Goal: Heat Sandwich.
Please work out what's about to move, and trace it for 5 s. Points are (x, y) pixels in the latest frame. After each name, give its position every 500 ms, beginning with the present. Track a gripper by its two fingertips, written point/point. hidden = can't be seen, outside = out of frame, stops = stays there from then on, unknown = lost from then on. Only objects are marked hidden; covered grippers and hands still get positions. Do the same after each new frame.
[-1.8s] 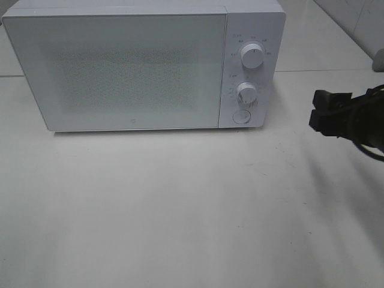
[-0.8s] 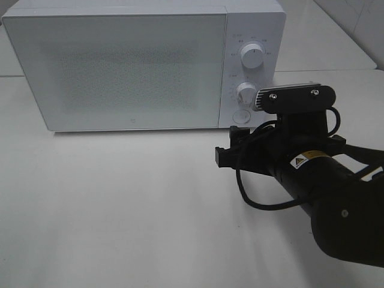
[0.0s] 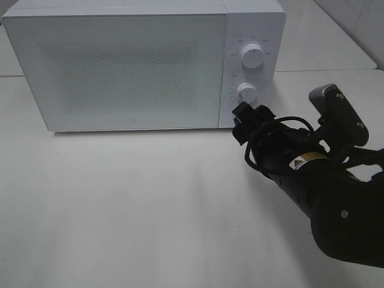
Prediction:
white microwave door: (122, 73) (122, 73) (122, 73) (122, 73) (122, 73) (122, 73) (122, 73) (121, 75) (121, 79) (109, 96) (81, 125)
right gripper: (247, 110)/(241, 114) (253, 122)/(251, 127) (257, 133)/(254, 138) (253, 134)/(250, 139) (249, 122)/(246, 127) (244, 116)/(243, 120) (242, 115)/(240, 119) stops

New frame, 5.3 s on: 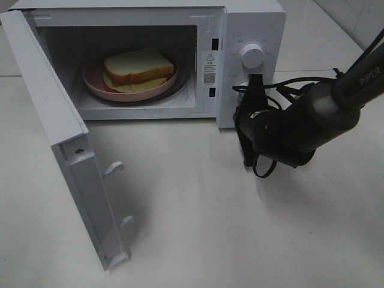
right gripper: (242, 111)/(240, 116) (244, 115)/(242, 120) (238, 122)/(235, 126) (231, 151)/(228, 155) (231, 179)/(227, 182) (259, 203)/(256, 209) (288, 207)/(269, 214) (289, 175)/(262, 187) (269, 150)/(243, 162) (247, 126)/(223, 138) (219, 110)/(197, 122)

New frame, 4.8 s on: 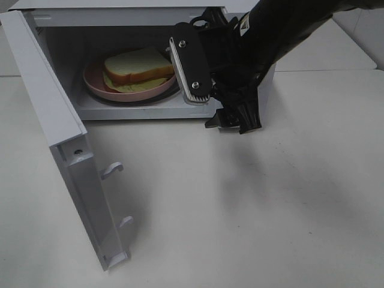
pink plate: (130, 76) (130, 76) (130, 76) (130, 76) (130, 76) (130, 76) (130, 76) (137, 74) (142, 81) (143, 89) (146, 91)
sandwich: (138, 70) (138, 70) (138, 70) (138, 70) (138, 70) (138, 70) (138, 70) (144, 69) (149, 76) (149, 83) (152, 85)
right gripper: (228, 114)/(205, 126) (206, 105)/(185, 116) (183, 106)/(164, 119) (168, 102)/(152, 116) (159, 94)/(147, 112) (155, 91)/(145, 111) (152, 91)/(145, 111) (152, 91)/(148, 104) (158, 97)/(155, 105) (169, 103)/(166, 111) (181, 106)/(178, 115)

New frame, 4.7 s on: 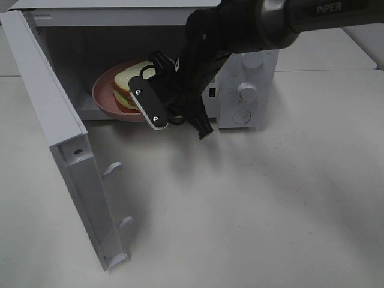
pink plate: (144, 91) (147, 92) (155, 95) (187, 110) (224, 129) (273, 151) (323, 160) hidden hidden hidden hidden
sandwich: (149, 85) (153, 86) (163, 89) (196, 103) (235, 121) (284, 142) (333, 151) hidden hidden hidden hidden
right gripper: (174, 105)/(172, 113) (186, 107)/(183, 116) (202, 112)/(198, 122) (237, 131)/(230, 142) (275, 157)/(259, 170) (311, 197)/(315, 210) (354, 210)/(361, 225) outside outside outside (383, 213)/(383, 223)

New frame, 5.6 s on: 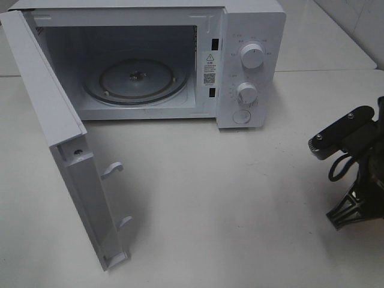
right gripper: (383, 210)/(382, 220) (375, 216)/(368, 225) (369, 220)/(360, 230) (372, 215)/(355, 234) (380, 198)/(350, 229) (383, 177)/(342, 196) (383, 162)/(368, 175) outside outside outside outside

